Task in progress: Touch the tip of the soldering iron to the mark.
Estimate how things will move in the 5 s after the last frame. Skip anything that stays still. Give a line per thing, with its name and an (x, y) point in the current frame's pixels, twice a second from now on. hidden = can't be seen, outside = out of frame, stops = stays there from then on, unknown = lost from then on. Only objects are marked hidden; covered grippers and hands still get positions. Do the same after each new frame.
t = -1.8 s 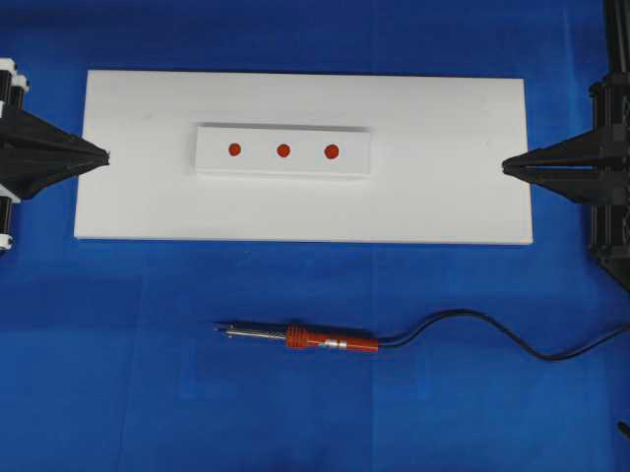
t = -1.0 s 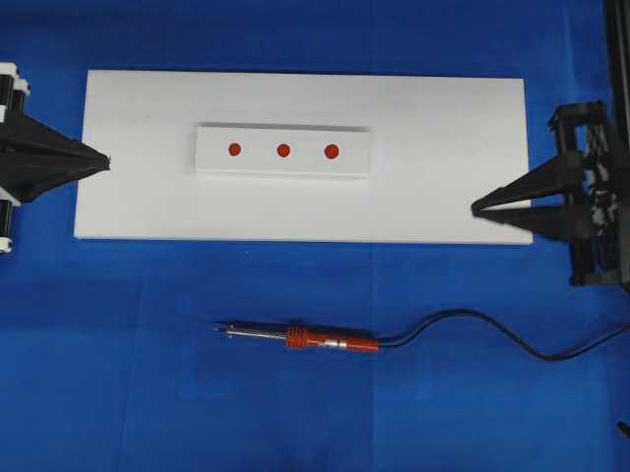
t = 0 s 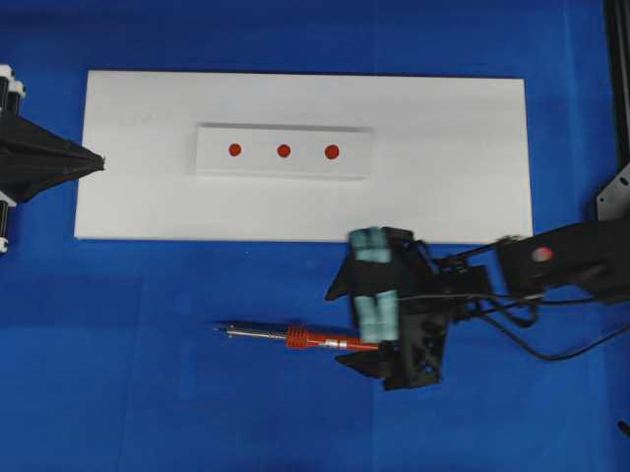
red-handled soldering iron: (301, 337) (301, 337) (302, 335) (303, 333) (305, 330) (308, 308) (314, 274) (319, 240) (324, 174) (326, 133) (331, 106)
robot's right gripper: (344, 328) (326, 338) (318, 340) (320, 337) (321, 335) (338, 316) (345, 306) (343, 260) (345, 172) (350, 114) (350, 105)

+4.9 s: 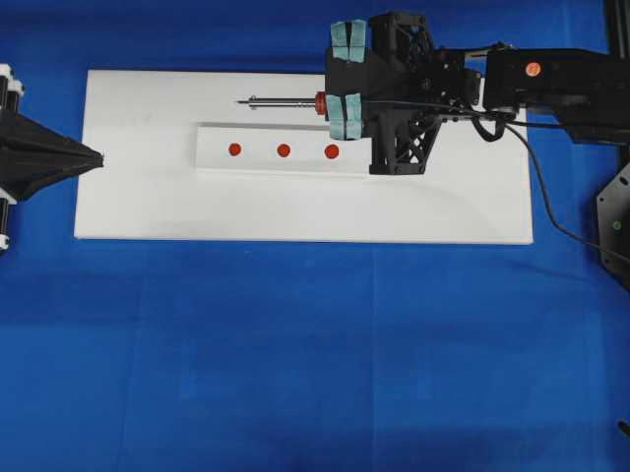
red-handled soldering iron: (328, 103) (344, 115) (344, 125) (333, 132) (322, 140) (308, 145) (305, 146) (303, 147) (303, 147) (303, 147) (312, 125)
robot's right gripper: (348, 105) (372, 118) (372, 118) (369, 122) (346, 136) (334, 142) (330, 145) (331, 145) (331, 145) (331, 146) (337, 120)

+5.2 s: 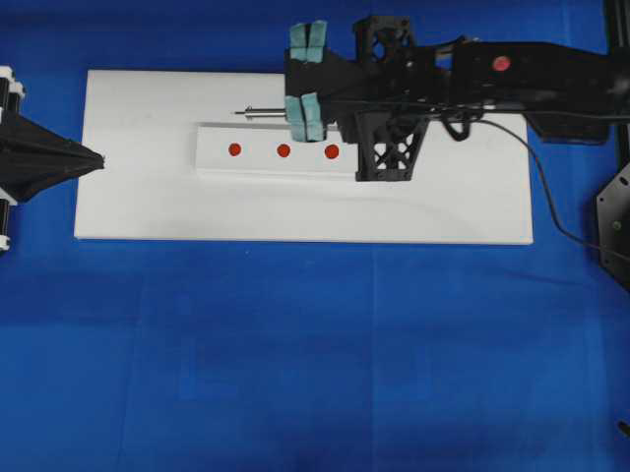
red-handled soldering iron: (317, 114) (340, 115) (365, 118) (386, 122) (367, 137) (354, 148) (352, 148) (350, 147) (350, 147) (350, 147) (361, 121)
robot's right gripper: (343, 111) (350, 105) (405, 118) (413, 120) (394, 136) (383, 147) (382, 146) (382, 146) (382, 146) (382, 146) (385, 124)

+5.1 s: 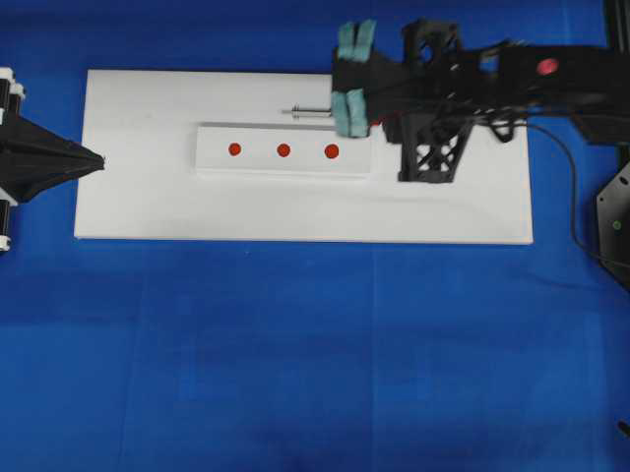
red-handled soldering iron: (363, 115) (374, 103) (427, 117) (441, 125) (419, 147) (408, 157) (406, 159) (403, 156) stops
robot's right gripper: (389, 113) (400, 102) (462, 115) (467, 123) (444, 145) (433, 159) stops

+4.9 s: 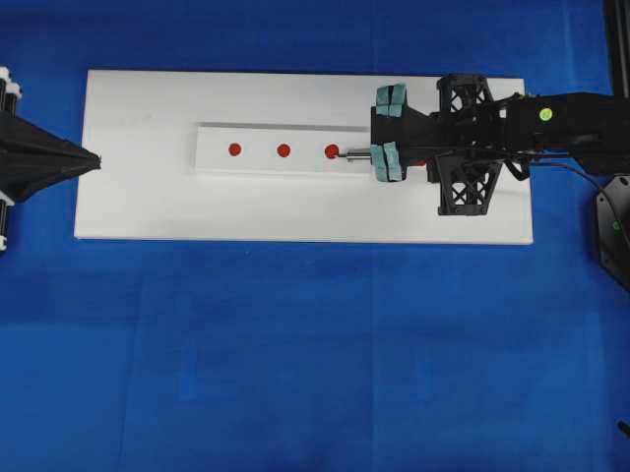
red-handled soldering iron: (403, 156) (405, 146) (434, 116) (434, 134) (436, 224) (415, 256) (394, 286) (337, 298) (294, 303) (281, 316) (279, 328)
robot's right gripper: (434, 156) (432, 146) (459, 117) (458, 136) (460, 225) (467, 287) (443, 299) (360, 301) (315, 301) (312, 321) (306, 332)

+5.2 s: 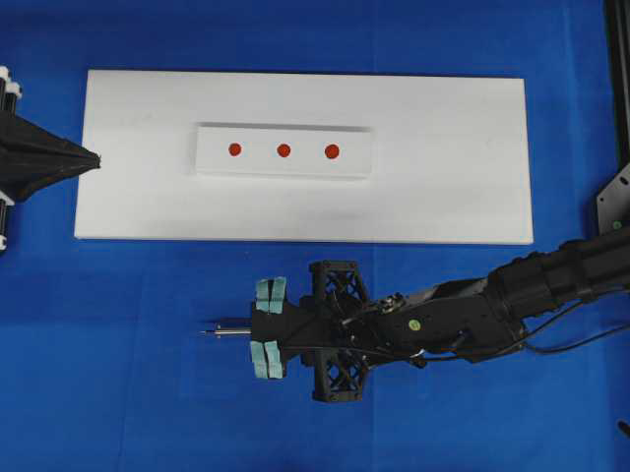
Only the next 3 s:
red-handled soldering iron: (277, 331) (276, 331) (287, 330) stops
robot's right gripper: (304, 334) (303, 334) (304, 329) (313, 326) (338, 305) (341, 290) (326, 178)

